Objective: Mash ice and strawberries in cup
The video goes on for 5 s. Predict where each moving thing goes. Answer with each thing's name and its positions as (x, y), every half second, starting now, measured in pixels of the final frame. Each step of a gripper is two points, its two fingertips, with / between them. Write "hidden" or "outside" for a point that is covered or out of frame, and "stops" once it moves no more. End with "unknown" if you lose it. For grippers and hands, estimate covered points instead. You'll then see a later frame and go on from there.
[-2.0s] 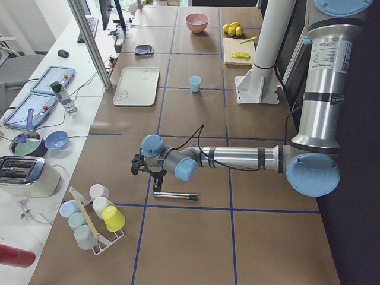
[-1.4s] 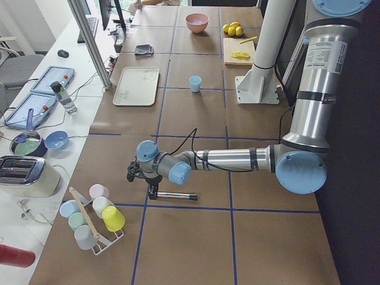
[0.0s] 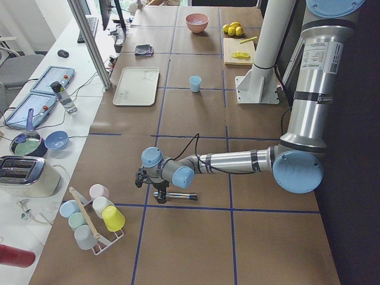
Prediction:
steel muddler with black tip: (175, 195) (175, 195) (175, 195) (176, 182) (177, 154) (179, 126) (184, 100) (191, 75) (196, 53) (194, 55) (192, 58)
robot's left gripper: (165, 201)/(168, 187) (166, 202)/(168, 188) (167, 202)/(169, 189) (168, 199)/(169, 191) (165, 178)/(166, 173) (171, 125)/(173, 120) (188, 81)/(190, 78) (190, 57)/(193, 54) (190, 47)/(193, 45) (188, 47)/(191, 45) (187, 52)/(191, 51)

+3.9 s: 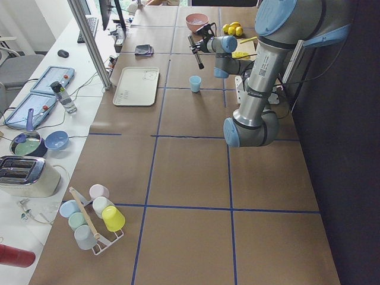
steel muddler with black tip: (196, 52) (194, 55) (193, 58) (192, 62) (193, 68) (194, 68) (193, 67) (187, 65) (181, 63) (176, 88) (171, 118)
robot's left gripper: (190, 48)/(194, 46) (188, 47)/(192, 45) (187, 52)/(191, 50) (187, 56)/(191, 55) (189, 63)/(192, 61) (190, 65)/(193, 63) (190, 56)/(194, 54) (187, 48)/(191, 47) (178, 53)/(181, 53) (165, 76)/(168, 76) (153, 112)/(157, 110)

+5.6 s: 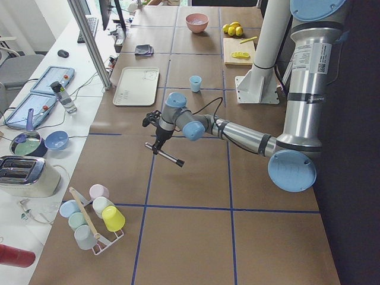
steel muddler with black tip: (164, 154) (169, 166) (173, 178) (178, 190) (179, 193) (180, 194) stops
robot's left gripper: (156, 156)/(158, 152) (162, 177)/(163, 172) (168, 187)/(168, 182) (170, 194)/(171, 189) (172, 199)/(173, 194) (173, 200)/(174, 195) (173, 200)/(174, 195) (173, 201)/(174, 192) (167, 192)/(169, 177) (163, 186)/(168, 167) (167, 200)/(172, 178)

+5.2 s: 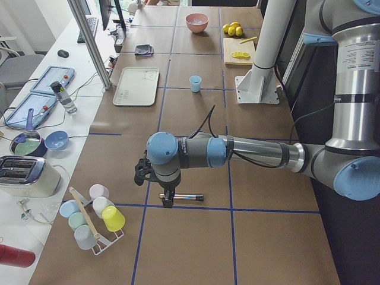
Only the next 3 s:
robot's left gripper: (172, 203)/(175, 181) (176, 203)/(179, 181) (177, 203)/(178, 181) (177, 206)/(180, 183) (190, 209)/(193, 187) (195, 206)/(198, 184) (198, 212)/(199, 189)

